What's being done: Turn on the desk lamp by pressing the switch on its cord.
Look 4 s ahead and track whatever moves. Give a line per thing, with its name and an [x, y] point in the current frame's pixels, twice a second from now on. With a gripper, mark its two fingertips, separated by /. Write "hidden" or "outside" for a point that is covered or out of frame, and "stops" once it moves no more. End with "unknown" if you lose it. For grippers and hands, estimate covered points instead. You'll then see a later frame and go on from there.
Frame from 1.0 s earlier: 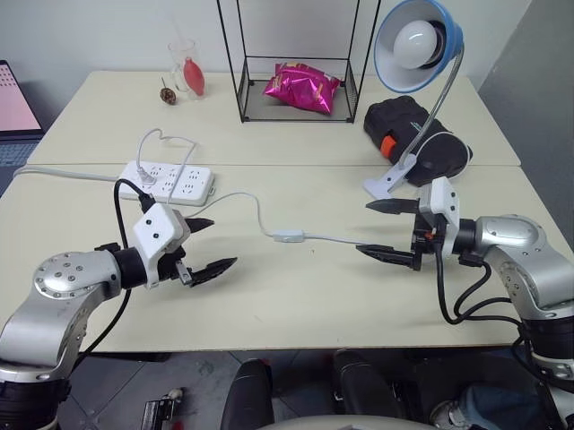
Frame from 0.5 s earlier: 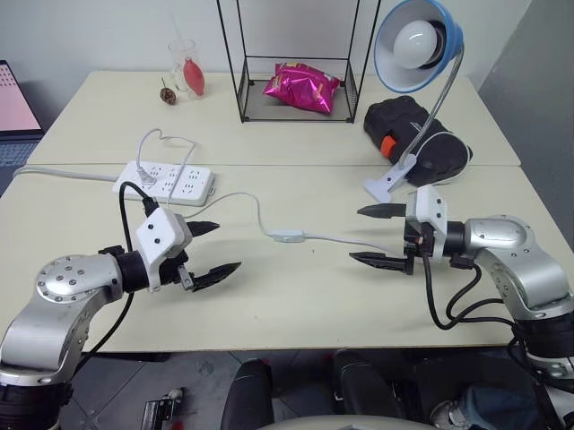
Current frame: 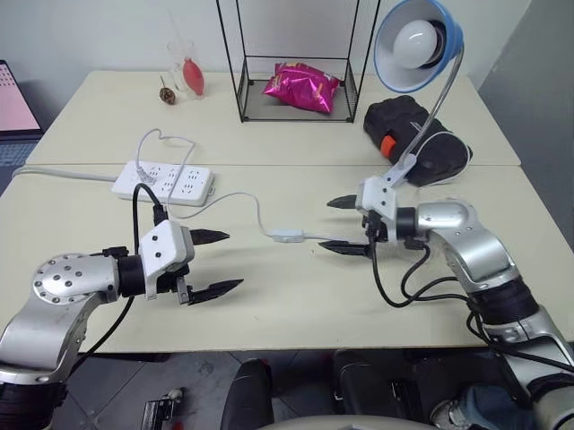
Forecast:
left gripper: [230, 236]/[244, 279] [231, 243]/[243, 287] [230, 242]/[243, 287] [231, 231]/[248, 274] [249, 231]/[262, 268] [267, 232]/[276, 261] [281, 239]/[284, 256] [285, 242]/[287, 254] [267, 229]/[274, 262]
right gripper: [326, 204]/[317, 244] [299, 212]/[292, 246] [298, 222]/[294, 245] [297, 231]/[296, 241] [297, 235]/[296, 245] [296, 238]/[295, 250] [297, 239]/[297, 252] [300, 238]/[300, 252] [294, 237]/[293, 249]

